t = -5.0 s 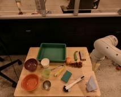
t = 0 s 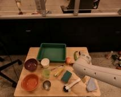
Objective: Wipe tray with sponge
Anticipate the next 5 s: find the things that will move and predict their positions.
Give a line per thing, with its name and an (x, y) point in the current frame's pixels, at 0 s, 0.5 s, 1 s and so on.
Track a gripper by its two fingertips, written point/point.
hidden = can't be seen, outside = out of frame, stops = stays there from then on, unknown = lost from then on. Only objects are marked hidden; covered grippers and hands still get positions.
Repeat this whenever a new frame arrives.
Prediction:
robot gripper: (84, 83)/(75, 74) (83, 83)/(73, 75) (83, 84)/(71, 75) (82, 85)/(70, 76) (81, 84)/(69, 75) (79, 82)/(68, 73) (78, 82)/(67, 74) (76, 81)/(67, 74) (75, 81)/(66, 74) (73, 80)/(66, 74) (72, 80)/(65, 75)

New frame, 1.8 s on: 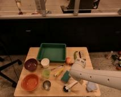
green sponge: (67, 76) (67, 76) (67, 76) (67, 77) (67, 77) (67, 77) (67, 77) (66, 76) (64, 74) (63, 72) (61, 70)
robot gripper: (82, 85)/(69, 75) (80, 82)/(68, 73) (78, 82)/(68, 74) (77, 81)/(67, 74) (75, 81)/(66, 74) (74, 80)/(66, 74) (73, 80)/(65, 75) (71, 78)/(64, 74) (69, 76)/(63, 72) (68, 74)/(61, 70) (66, 72)/(59, 68)

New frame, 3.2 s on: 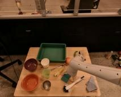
green sponge: (67, 77) (65, 75) (64, 73) (62, 71) (60, 69) (59, 68) (57, 66) (56, 64) (54, 62) (53, 60) (51, 58)
robot gripper: (72, 80)/(65, 75) (70, 78)/(64, 73) (69, 76)/(62, 71) (67, 74)/(60, 69) (65, 72)/(59, 67) (63, 70)/(57, 66) (62, 68)/(56, 64) (60, 66)/(54, 62) (58, 64)/(52, 60) (57, 62)/(51, 58) (55, 60)/(49, 56)

